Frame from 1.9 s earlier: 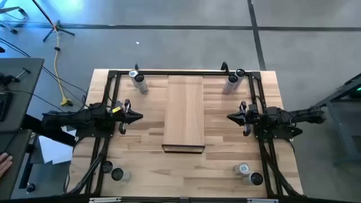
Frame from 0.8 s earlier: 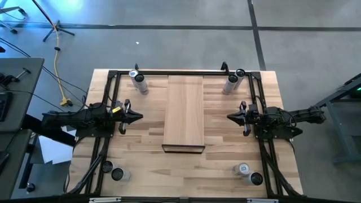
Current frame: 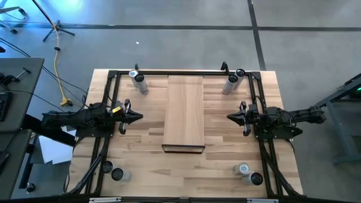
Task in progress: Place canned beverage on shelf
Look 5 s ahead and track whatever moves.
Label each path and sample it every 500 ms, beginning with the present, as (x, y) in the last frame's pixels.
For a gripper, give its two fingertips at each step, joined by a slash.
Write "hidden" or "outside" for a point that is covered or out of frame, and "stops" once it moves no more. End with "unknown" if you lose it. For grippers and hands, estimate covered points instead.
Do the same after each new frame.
robot's right gripper: (227, 116)/(227, 116) (227, 116)/(227, 116) (227, 116)/(227, 116) (227, 116)/(227, 116) (227, 116)/(227, 116) (227, 116)/(227, 116) (227, 116)/(227, 116) (252, 86)/(252, 86) (243, 78)/(244, 76) (233, 76)/(244, 73) (228, 83)/(237, 78)

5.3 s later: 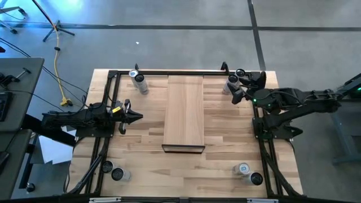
tall silver can with black lid: (230, 85) (230, 85) (230, 85) (230, 85) (230, 85) (230, 85) (230, 85) (230, 85) (228, 91) (223, 92) (215, 90)
robot's right gripper: (227, 84)/(237, 80) (221, 93)/(233, 88) (227, 99)/(240, 94) (226, 89)/(238, 88) (223, 85)/(236, 84) (224, 82)/(237, 83) (226, 81)/(237, 83) (228, 82)/(235, 83) (223, 88)/(230, 87) (220, 94)/(226, 89) (218, 85)/(221, 77)

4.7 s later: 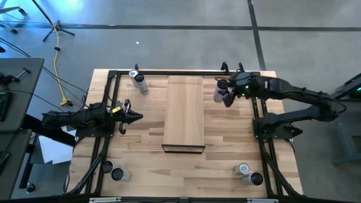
tall silver can with black lid: (221, 91) (212, 89) (203, 103) (215, 120) (204, 113) (193, 103) (184, 94) (177, 87) (177, 86) stops
robot's right gripper: (219, 91)/(224, 85) (214, 87)/(217, 80) (206, 101)/(202, 94) (229, 113)/(216, 108) (216, 107)/(206, 101) (187, 90)/(184, 83) (179, 89)/(177, 80) (178, 90)/(176, 81) (178, 87)/(177, 78) stops

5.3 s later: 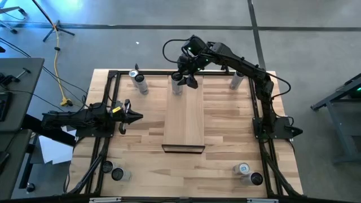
robot's right gripper: (178, 85)/(177, 76) (178, 86)/(176, 74) (179, 84)/(178, 71) (188, 84)/(186, 72) (204, 87)/(198, 79) (209, 98)/(211, 88) (193, 100)/(197, 92) (184, 98)/(196, 91) (174, 94)/(188, 89) (172, 91)/(186, 88) (171, 88)/(185, 84)

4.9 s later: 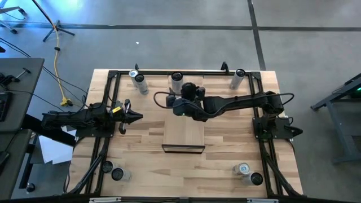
tall silver can with black lid: (177, 83) (177, 83) (177, 83) (178, 83) (181, 82) (183, 81) (182, 77) (179, 74) (174, 74) stops
robot's right gripper: (171, 88)/(185, 85) (169, 86)/(184, 83) (170, 81)/(185, 79) (173, 81)/(182, 79) (173, 86)/(180, 80) (176, 84)/(182, 77) (184, 78)/(187, 71) (177, 74)/(178, 67) (171, 75)/(173, 68) (170, 75)/(173, 68) (171, 74)/(175, 66)

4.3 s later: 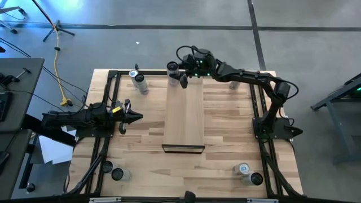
robot's left gripper: (143, 117)/(143, 117) (143, 117)/(143, 117) (143, 117)/(143, 117) (143, 117)/(143, 117) (143, 117)/(143, 117) (143, 117)/(143, 117) (143, 117)/(143, 117) (143, 117)/(143, 117) (143, 117)/(143, 117) (143, 116)/(143, 116) (141, 107)/(140, 107)
robot's right gripper: (170, 75)/(173, 68) (170, 73)/(174, 65) (171, 74)/(175, 66) (171, 74)/(175, 66) (171, 75)/(176, 65) (172, 78)/(177, 67) (186, 84)/(191, 72) (204, 96)/(206, 83) (211, 94)/(211, 85) (213, 97)/(209, 87) (213, 96)/(209, 88)

